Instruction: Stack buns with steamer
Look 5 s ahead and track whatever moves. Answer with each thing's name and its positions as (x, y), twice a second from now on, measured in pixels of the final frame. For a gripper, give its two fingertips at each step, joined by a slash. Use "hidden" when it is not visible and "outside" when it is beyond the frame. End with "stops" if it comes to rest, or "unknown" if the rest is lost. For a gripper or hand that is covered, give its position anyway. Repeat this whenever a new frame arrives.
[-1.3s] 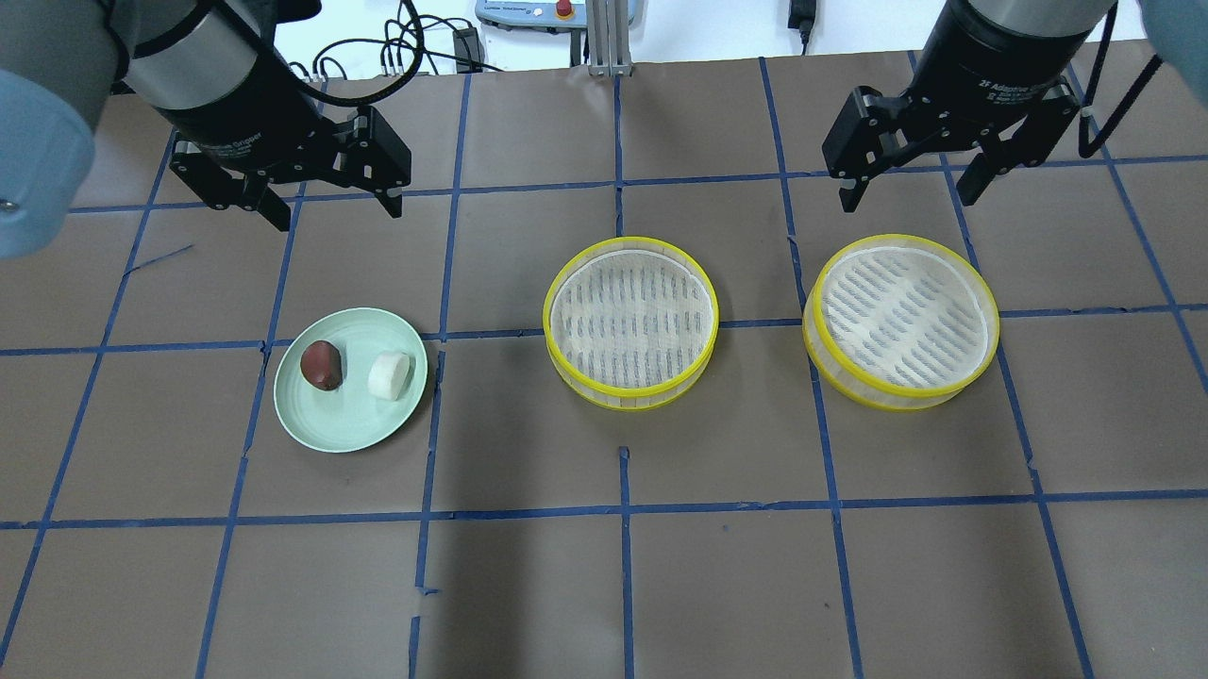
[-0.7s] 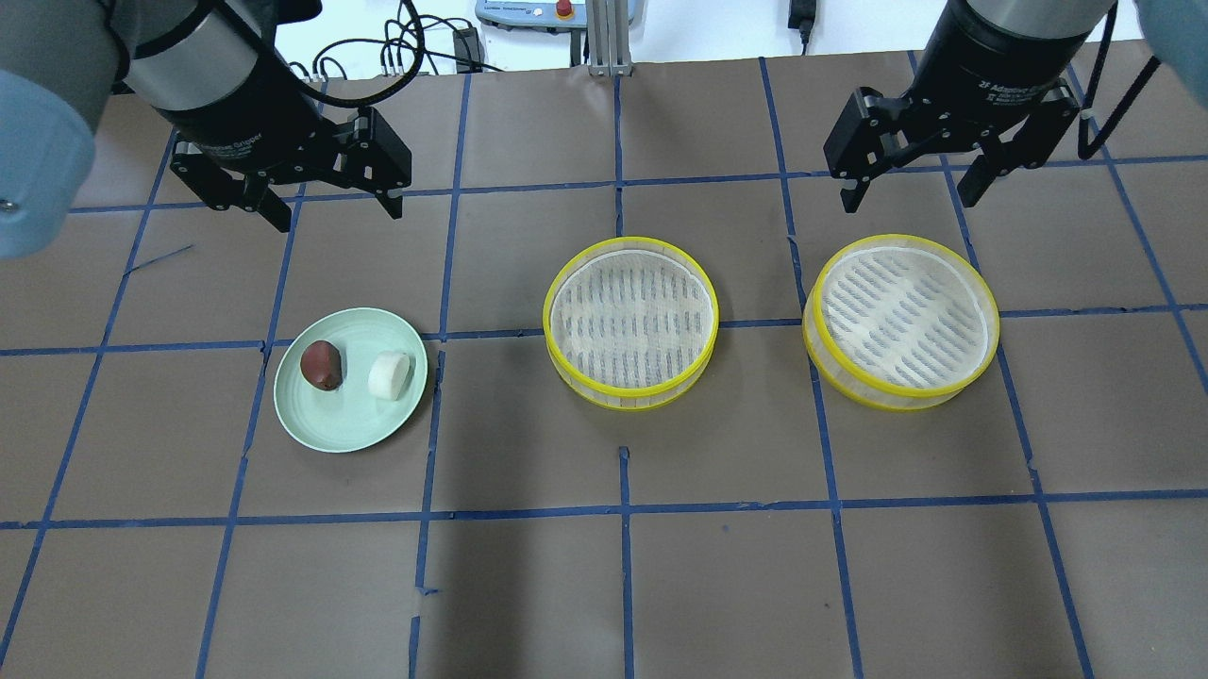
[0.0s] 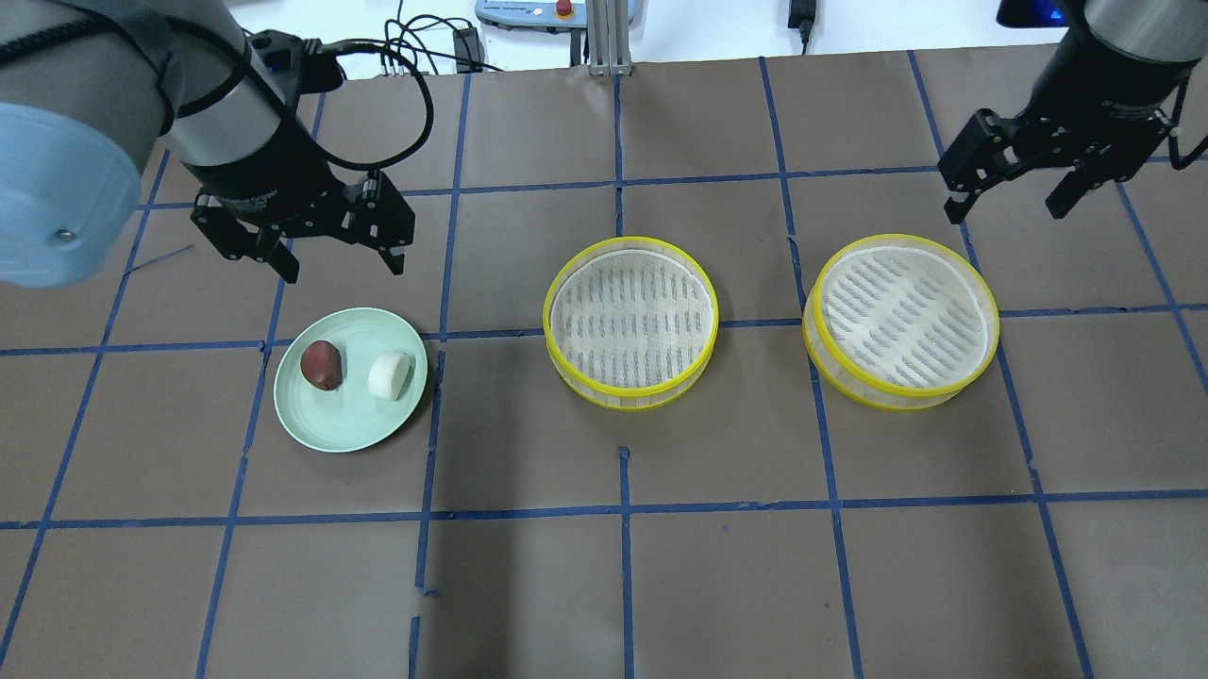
white bun: (389, 375) (389, 375) (389, 375) (390, 374) (408, 346) (469, 286) (606, 286) (669, 298) hidden hidden hidden
yellow steamer basket: (900, 321) (900, 321) (900, 321) (903, 323) (915, 324) (922, 303) (890, 292) (843, 285) (772, 281) (691, 277) (665, 285)
robot's left gripper: (306, 304)/(395, 298) (337, 367)/(409, 364) (351, 387)/(418, 386) (374, 383)/(407, 385) (385, 353)/(388, 353) (463, 294)/(467, 294) (598, 298)/(604, 296) (565, 309)/(615, 293) (403, 292)/(469, 286) (293, 337)/(353, 347) (295, 360)/(339, 369)
robot's right gripper: (977, 221)/(1062, 216) (981, 252)/(1049, 241) (969, 305)/(1034, 297) (965, 330)/(1011, 331) (994, 329)/(1001, 329) (1003, 300)/(1009, 300) (975, 288)/(982, 287) (928, 285)/(936, 284) (847, 282)/(854, 282) (744, 305)/(751, 306) (718, 308)/(725, 310)

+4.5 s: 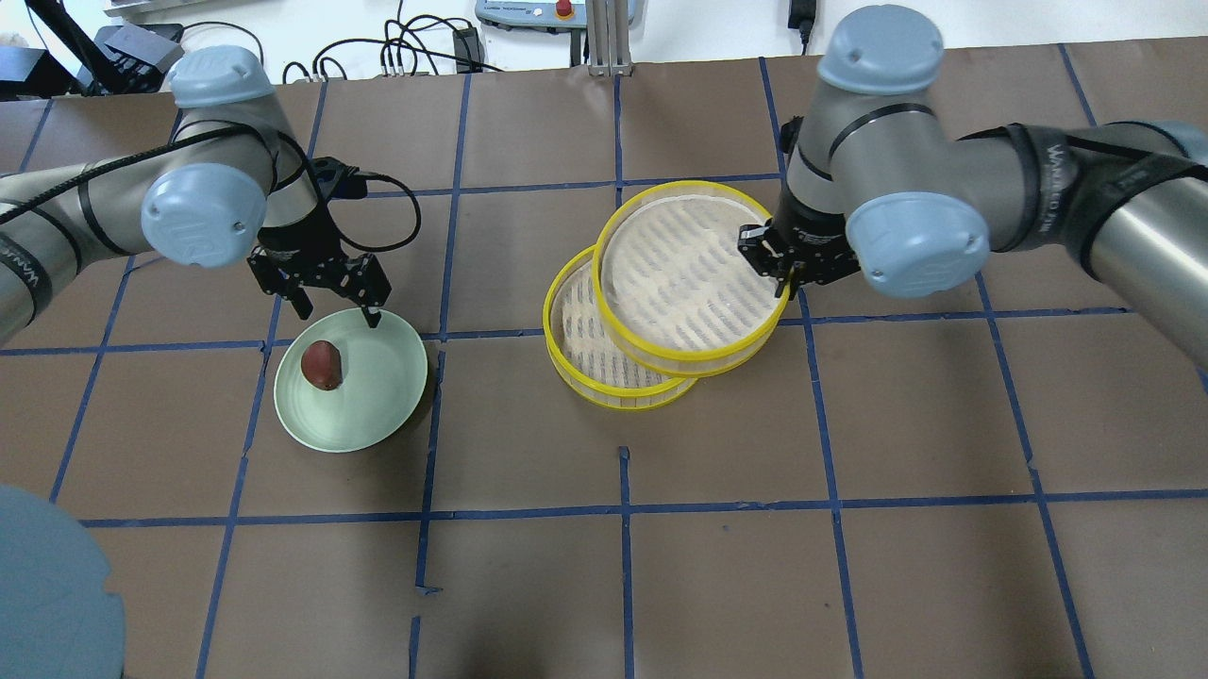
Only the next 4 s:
brown bun: (321, 364) (324, 344) (328, 324) (424, 280) (546, 266) (601, 278) (671, 268) (687, 264) (687, 264)
yellow steamer basket: (691, 277) (665, 285) (639, 292) stops
robot's left gripper: (293, 337)/(353, 347) (295, 360)/(339, 369) (316, 337)/(323, 338) (405, 277)/(411, 275) (551, 262)/(557, 259) (549, 266)/(605, 229) (530, 250)/(600, 202) (422, 234)/(513, 200) (305, 237)/(409, 238)
robot's right gripper: (744, 305)/(751, 306) (718, 308)/(725, 310) (715, 317)/(722, 318) (716, 324)/(724, 326) (715, 321)/(724, 323) (705, 314)/(735, 321) (733, 265)/(811, 282) (822, 210)/(917, 223) (859, 203)/(975, 207)

